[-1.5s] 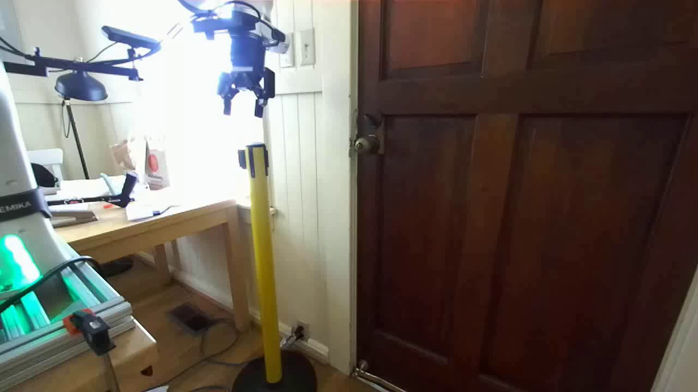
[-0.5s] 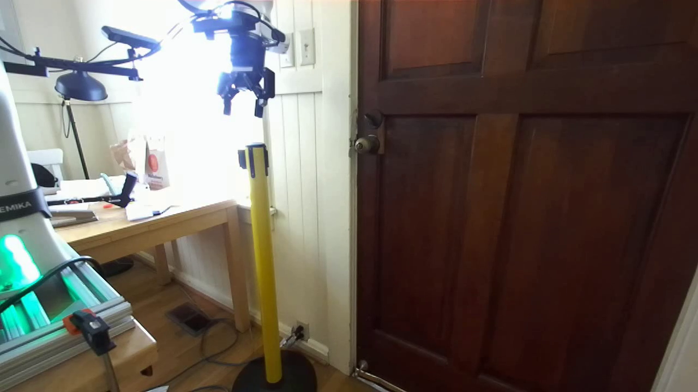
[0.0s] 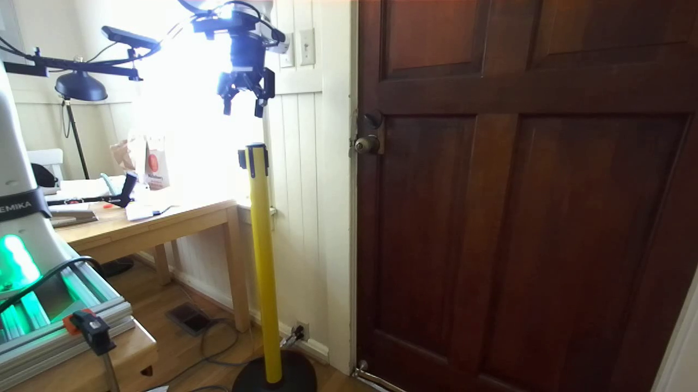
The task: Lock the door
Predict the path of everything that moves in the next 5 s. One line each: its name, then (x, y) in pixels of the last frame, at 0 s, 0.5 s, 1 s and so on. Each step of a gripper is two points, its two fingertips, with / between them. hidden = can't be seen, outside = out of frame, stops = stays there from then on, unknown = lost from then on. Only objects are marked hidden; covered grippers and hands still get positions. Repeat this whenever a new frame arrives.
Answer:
gripper: (258, 116)/(229, 116) (258, 116)/(229, 116) (258, 116)/(229, 116) (284, 113)/(255, 119) (328, 112)/(303, 127) (345, 115)/(323, 131) (347, 114)/(327, 132) (355, 122)/(345, 132) (360, 122)/(360, 122) stops

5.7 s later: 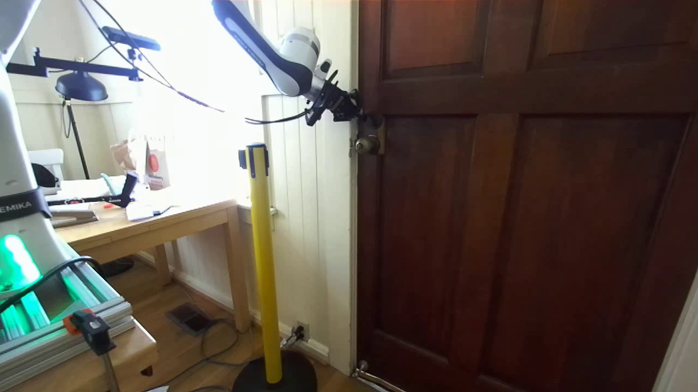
gripper: (366, 120)/(366, 120) (367, 119)/(367, 119) (365, 120)/(365, 120) (369, 117)/(369, 117) (428, 78)/(428, 78) (418, 100)/(418, 101) (364, 111)/(364, 111) (345, 113)/(345, 113) (349, 115)/(349, 115) (370, 107)/(370, 107) (368, 108)/(368, 108)

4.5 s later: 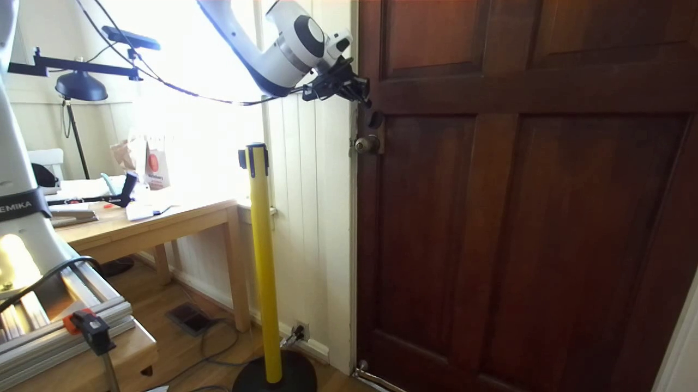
gripper: (370, 107)/(369, 107) (368, 109)/(367, 109) (367, 110)/(367, 110) (366, 111)/(366, 111) (369, 112)/(369, 112) (370, 112)/(369, 112) (370, 113)/(369, 113) (370, 115)/(370, 116) (371, 115)/(371, 115) (382, 118)/(382, 118) (391, 145)/(390, 146)

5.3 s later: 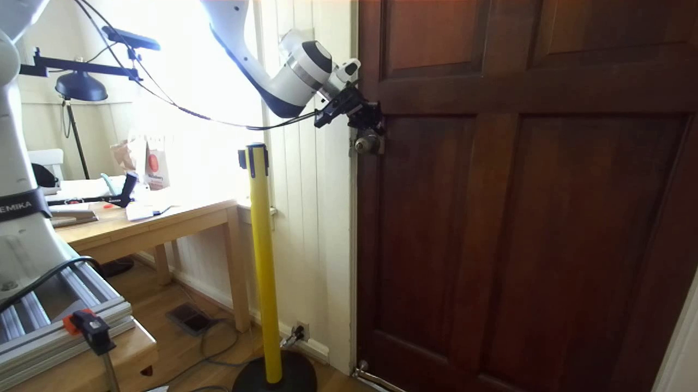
gripper: (383, 135)/(383, 136) (362, 118)/(362, 118) (367, 108)/(367, 108) (371, 104)/(371, 105) (370, 110)/(370, 110) (372, 111)/(372, 112) (375, 115)/(375, 115) (375, 115)/(375, 115) (375, 115)/(374, 115) (370, 101)/(370, 101) (326, 125)/(321, 126)

